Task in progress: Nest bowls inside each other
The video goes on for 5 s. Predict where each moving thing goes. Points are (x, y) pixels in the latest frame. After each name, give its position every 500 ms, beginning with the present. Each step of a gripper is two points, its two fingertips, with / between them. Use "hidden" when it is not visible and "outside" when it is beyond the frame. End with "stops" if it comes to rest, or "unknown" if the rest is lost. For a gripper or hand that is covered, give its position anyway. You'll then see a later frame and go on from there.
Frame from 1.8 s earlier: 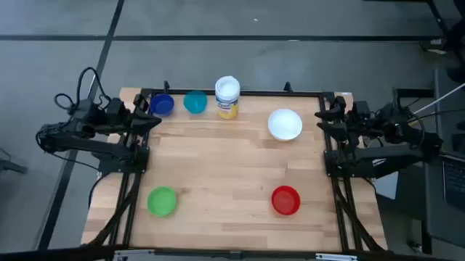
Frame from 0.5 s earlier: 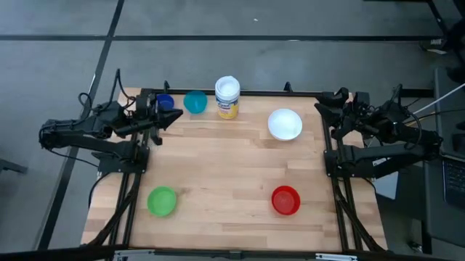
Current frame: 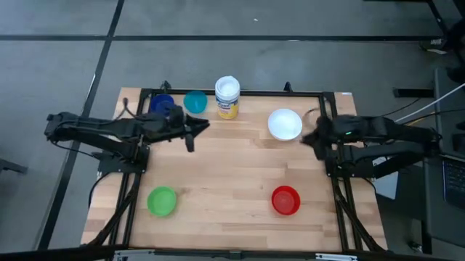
red bowl: (286, 200) (286, 200) (286, 200) (286, 200) (286, 200) (282, 198) (278, 196) (264, 181) (279, 133) (288, 117) (288, 123)
robot's left gripper: (210, 122)/(211, 125) (216, 129)/(217, 132) (216, 132)/(217, 135) stops
robot's right gripper: (301, 145)/(303, 141) (297, 180)/(298, 175) (286, 192)/(289, 188) (279, 193)/(281, 189) (290, 187)/(293, 182) (289, 189)/(293, 184) (285, 191)/(289, 187) (268, 172)/(268, 172) (288, 125)/(289, 125) (299, 114)/(300, 114) (299, 119)/(299, 119)

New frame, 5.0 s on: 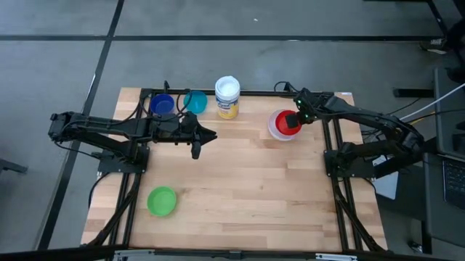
green bowl: (161, 201) (161, 201) (161, 201) (161, 201) (161, 201) (161, 201) (161, 201) (172, 182) (194, 112) (216, 66) (230, 61)
robot's left gripper: (217, 134)/(218, 137) (217, 134)/(218, 137) (214, 149)/(214, 152) (178, 186)/(179, 190) (160, 181)/(161, 189) (158, 183)/(159, 190) (160, 184)/(161, 191) (169, 170)/(169, 170) (182, 90)/(182, 90) (208, 54)/(208, 54) (218, 48)/(218, 48)
robot's right gripper: (299, 119)/(299, 119) (294, 114)/(298, 113) (275, 108)/(280, 107) (264, 92)/(268, 89) (262, 98)/(265, 93) (260, 102)/(263, 98) (259, 101)/(262, 98) (259, 96)/(261, 92) (259, 90)/(261, 86) (242, 79)/(248, 73) (242, 69)/(250, 63)

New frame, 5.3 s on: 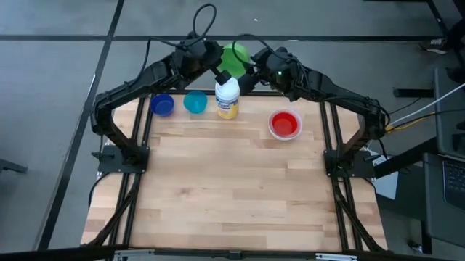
green bowl: (234, 59) (239, 63) (246, 94) (277, 96) (283, 119) (289, 121) (286, 121) (283, 123) (281, 123) (279, 123) (277, 124)
robot's left gripper: (224, 48)/(224, 48) (228, 50)/(229, 52) (230, 48)/(234, 60) (185, 60)/(190, 69) (174, 92)/(178, 99) (180, 96)/(184, 103) (181, 97)/(184, 104) (182, 99)/(185, 107) stops
robot's right gripper: (244, 63)/(251, 57) (251, 58)/(251, 58) (259, 86)/(259, 86) (288, 88)/(288, 88) (291, 118)/(291, 118) (300, 117)/(300, 117) (296, 117)/(296, 117) (289, 117)/(295, 115) (291, 116)/(294, 115) (290, 119)/(291, 118) (285, 120)/(291, 118)

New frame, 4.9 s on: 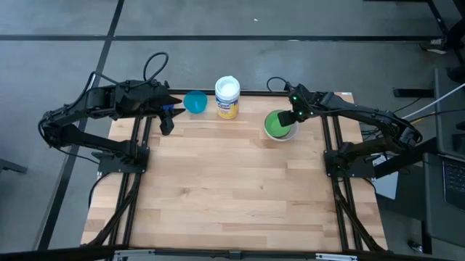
dark blue bowl: (162, 105) (162, 105) (162, 105) hidden hidden (162, 105) (162, 105) hidden (203, 83) (215, 91) (225, 97)
robot's left gripper: (182, 102)/(186, 110) (183, 103)/(186, 111) (182, 104)/(185, 111) (185, 114)/(189, 121) (168, 113)/(171, 118) (163, 111)/(167, 116) (165, 114)/(168, 119) (168, 106)/(168, 106) (175, 99)/(175, 99) (208, 107)/(208, 107) (218, 112)/(218, 112)
robot's right gripper: (286, 119)/(290, 118) (285, 122)/(286, 122) (274, 116)/(279, 114) (242, 116)/(243, 112) (243, 112)/(244, 106) (243, 115)/(243, 109) (244, 109)/(244, 104) (246, 101)/(247, 97) (251, 95)/(256, 91) (245, 99)/(250, 96) (243, 97)/(249, 94)

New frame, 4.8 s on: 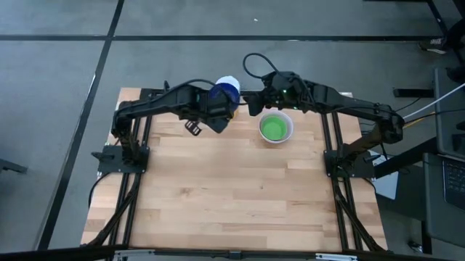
dark blue bowl: (225, 97) (226, 96) (231, 99) (234, 98) (235, 113) (257, 119) (268, 122) (271, 119) (275, 123) (273, 126) (269, 129)
robot's left gripper: (214, 111)/(214, 112) (219, 113)/(219, 113) (221, 113)/(221, 113) (221, 113)/(221, 113) (237, 90)/(235, 95) (220, 49)/(222, 59) (175, 64)/(180, 73) (157, 72)/(162, 78) (162, 81)/(166, 87) (158, 79)/(162, 85) (158, 79)/(162, 85)
robot's right gripper: (244, 98)/(250, 95) (240, 97)/(245, 95) (239, 99)/(244, 96) (241, 100)/(245, 98) (248, 102)/(248, 102) (264, 115)/(264, 115) (279, 116)/(279, 116) (281, 112)/(281, 112) (285, 113)/(285, 113) (279, 120)/(279, 120) (277, 122)/(279, 121)

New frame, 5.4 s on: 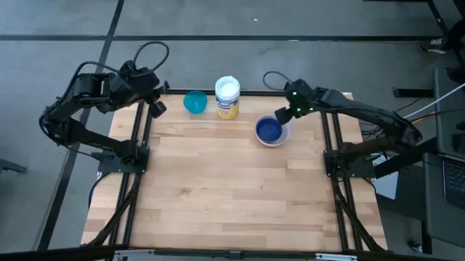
teal bowl: (195, 102) (195, 102) (195, 102) (195, 102) (195, 102) (195, 101) (197, 92) (203, 70) (209, 49) (218, 37) (231, 40)
robot's left gripper: (159, 81)/(164, 87) (178, 99)/(180, 104) (187, 104)/(188, 109) (184, 90)/(187, 95) (186, 94)/(188, 99) (183, 94)/(186, 99) (186, 98)/(186, 98) (191, 90)/(191, 90) (197, 51)/(197, 51) (206, 20)/(206, 20) (220, 25)/(220, 25)
robot's right gripper: (279, 116)/(285, 114) (285, 83)/(291, 79) (287, 84)/(292, 78) (275, 92)/(280, 86) (270, 91)/(275, 85) (268, 91)/(272, 84) (268, 89)/(272, 83) (267, 90)/(271, 84) (265, 83)/(269, 77) (248, 67)/(253, 61) (241, 57)/(250, 50)

